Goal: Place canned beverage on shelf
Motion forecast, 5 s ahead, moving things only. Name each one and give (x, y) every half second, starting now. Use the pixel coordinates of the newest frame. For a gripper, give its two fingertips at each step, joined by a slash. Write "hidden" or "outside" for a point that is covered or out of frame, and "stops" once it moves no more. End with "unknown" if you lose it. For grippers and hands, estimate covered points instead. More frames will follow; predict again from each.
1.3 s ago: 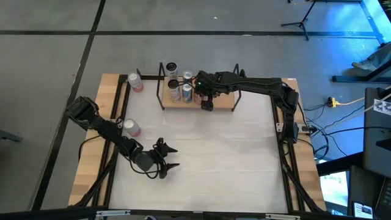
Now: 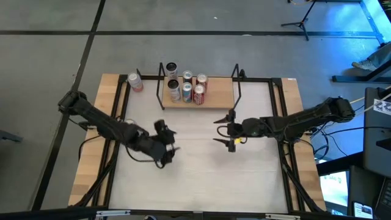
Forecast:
robot's left gripper: (177, 134)/(180, 147) (138, 126)/(148, 135) (127, 121)/(138, 127) (125, 121)/(136, 128) (127, 122)/(137, 129) (127, 121)/(137, 129) (123, 119)/(136, 129) (126, 123)/(138, 132) (130, 126)/(139, 133) (136, 127)/(145, 133) (150, 133)/(157, 139)

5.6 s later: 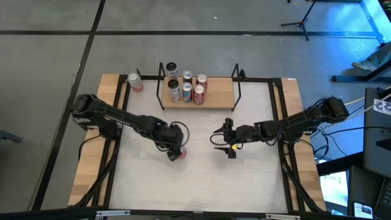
pink drink bottle with white cap: (179, 151) hidden hidden hidden hidden hidden hidden (197, 145) stops
robot's left gripper: (171, 143)/(176, 151) (190, 146)/(194, 156) (192, 146)/(197, 157) (187, 145)/(191, 156) (189, 143)/(193, 156) (188, 146)/(192, 158) (193, 144)/(196, 157) (193, 139)/(197, 152) (183, 136)/(185, 151) (178, 140)/(180, 153) (188, 140)/(190, 153)
robot's right gripper: (214, 148)/(213, 133) (216, 154)/(215, 139) (216, 154)/(215, 139) (216, 154)/(215, 139) (216, 154)/(215, 139) (215, 153)/(215, 139) (215, 153)/(215, 139) (215, 153)/(215, 139) (211, 156)/(210, 141) (202, 155)/(203, 140) (200, 151)/(202, 136)

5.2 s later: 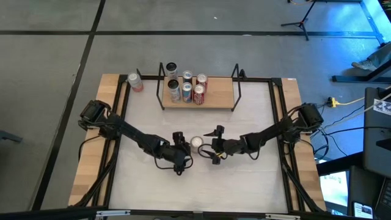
pink drink bottle with white cap: (197, 145) (197, 145) (197, 145) (197, 145) (197, 145) (197, 145) (197, 145) (197, 145) (199, 141) (211, 119) (222, 87)
robot's left gripper: (190, 144)/(191, 158) (187, 145)/(188, 158) (191, 152)/(192, 165) (191, 147)/(194, 160) (188, 147)/(190, 160) (182, 148)/(184, 162) stops
robot's right gripper: (201, 150)/(203, 136) (205, 148)/(207, 134) (204, 136)/(209, 122) (203, 141)/(206, 127) (206, 143)/(208, 129) (208, 147)/(208, 133) (199, 148)/(199, 133) (193, 150)/(194, 136) (194, 149)/(194, 138) (210, 123)/(213, 111) (220, 86)/(226, 76)

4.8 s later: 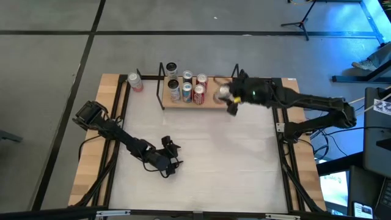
pink drink bottle with white cap: (222, 94) (222, 80) (220, 80) (220, 82) stops
robot's left gripper: (181, 148)/(183, 161) (181, 148)/(183, 160) (181, 148)/(183, 160) (181, 147)/(183, 160) (181, 147)/(183, 160) (181, 147)/(183, 160) (183, 149)/(185, 162) (168, 122)/(175, 134) (138, 87)/(150, 95) (126, 73)/(139, 77) (128, 72)/(140, 77)
robot's right gripper: (220, 97)/(224, 86) (218, 80)/(224, 71) (217, 81)/(223, 73) (215, 83)/(221, 76) (215, 84)/(221, 74) (215, 82)/(222, 73) (223, 88)/(229, 77) (222, 118)/(224, 104) (222, 128)/(222, 112) (221, 130)/(220, 115) (220, 131)/(219, 116)

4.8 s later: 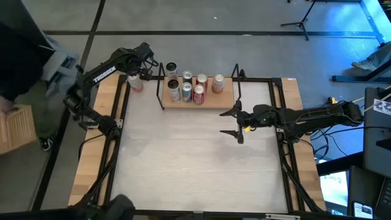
pink drink bottle with white cap: (136, 82) (136, 82) (136, 83) (140, 89) (141, 95) (140, 98) (139, 98) (139, 98) (139, 98) hidden hidden
robot's left gripper: (128, 70)/(140, 74) (130, 72)/(142, 77) (129, 74)/(140, 79) (136, 84)/(147, 89) (140, 88)/(147, 92) (139, 88)/(145, 93) (133, 82)/(140, 86) (131, 82)/(142, 88) (132, 88)/(143, 95) (133, 91)/(144, 99) (136, 97)/(145, 103)

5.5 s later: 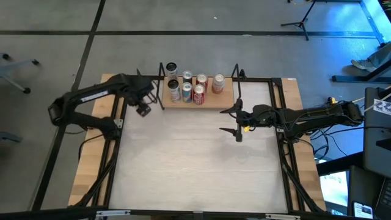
pink drink bottle with white cap: hidden (166, 133) (185, 142) (205, 147) hidden hidden (199, 150) stops
robot's left gripper: (136, 102)/(143, 109) (153, 121)/(157, 130) (177, 134)/(181, 144) (200, 138)/(202, 149) (200, 144)/(201, 155) (201, 144)/(201, 157) (199, 141)/(199, 155) (200, 136)/(200, 150) (185, 138)/(185, 152) (182, 145)/(182, 158) (184, 143)/(184, 156)
robot's right gripper: (219, 128)/(220, 113) (219, 128)/(220, 113) (225, 136)/(225, 122) (233, 138)/(235, 124) (232, 137)/(235, 124) (232, 137)/(235, 123) (232, 137)/(235, 123) (231, 137)/(235, 123) (224, 142)/(226, 127) (215, 160)/(211, 145) (206, 154)/(205, 139)

